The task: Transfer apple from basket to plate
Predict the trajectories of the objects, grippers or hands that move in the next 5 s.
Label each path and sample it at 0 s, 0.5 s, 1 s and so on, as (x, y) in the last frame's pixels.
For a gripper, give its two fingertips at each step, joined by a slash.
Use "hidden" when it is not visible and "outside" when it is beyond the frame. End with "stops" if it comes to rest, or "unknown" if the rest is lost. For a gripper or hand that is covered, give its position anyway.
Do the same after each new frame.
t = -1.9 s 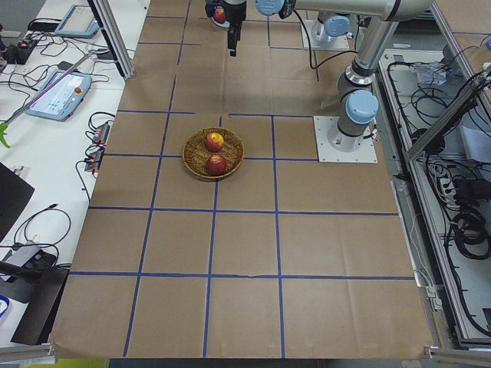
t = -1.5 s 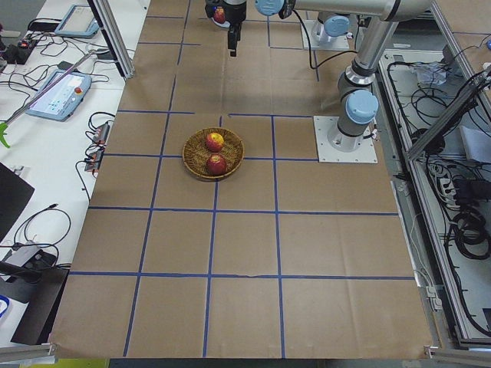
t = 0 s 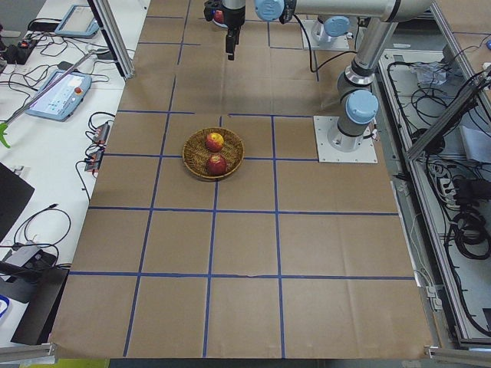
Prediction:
red-yellow apple: (214, 142) (214, 142) (214, 142) (214, 142) (214, 142) (214, 142) (214, 142) (213, 138) (212, 122) (210, 107) (215, 96)
robot's left gripper: (231, 61)/(236, 47) (226, 74)/(232, 59) (217, 106)/(224, 90) (209, 135)/(217, 119) (213, 145)/(219, 129) (214, 150)/(220, 133) (215, 151)/(221, 135) (215, 151)/(220, 137) (213, 146)/(216, 137) (208, 122)/(212, 114) (215, 99)/(218, 91)

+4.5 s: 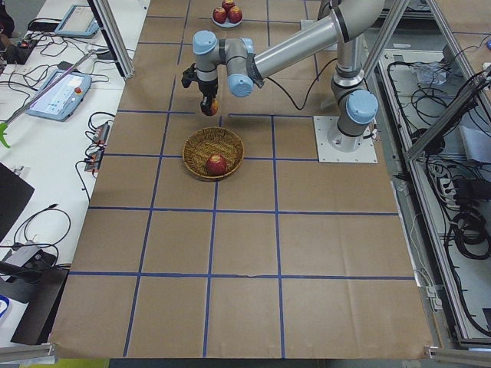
red-yellow apple: (209, 107) (215, 95) (221, 84) (223, 76) stops
robot's left gripper: (208, 121)/(212, 112) (216, 98)/(218, 90) (223, 88)/(225, 81) (226, 83)/(227, 76) (227, 77)/(228, 70) (226, 78)/(227, 71) (225, 79)/(226, 71) (225, 79)/(227, 67) (224, 72)/(226, 59) (224, 66)/(227, 53) (238, 60)/(241, 45)

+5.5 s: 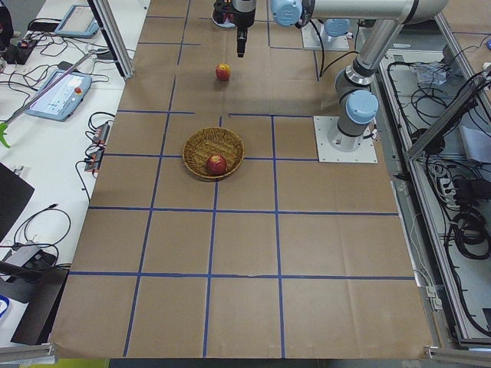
red-yellow apple: (223, 72) (223, 72) (223, 72) (223, 72) (223, 72) (222, 66) (219, 57) (217, 47) hidden hidden hidden
robot's right gripper: outside outside (224, 27)/(227, 16) (220, 55)/(224, 43) (219, 70)/(222, 58) (222, 77)/(225, 65) (223, 77)/(225, 68) (218, 59)/(219, 52) (218, 19)/(218, 12) outside outside

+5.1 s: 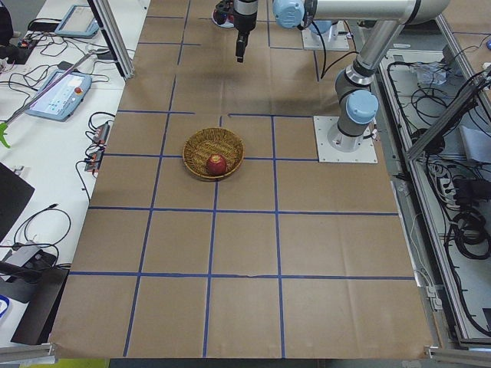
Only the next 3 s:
robot's right gripper: outside (233, 0)/outside (230, 3)/outside (229, 3)/outside outside outside outside

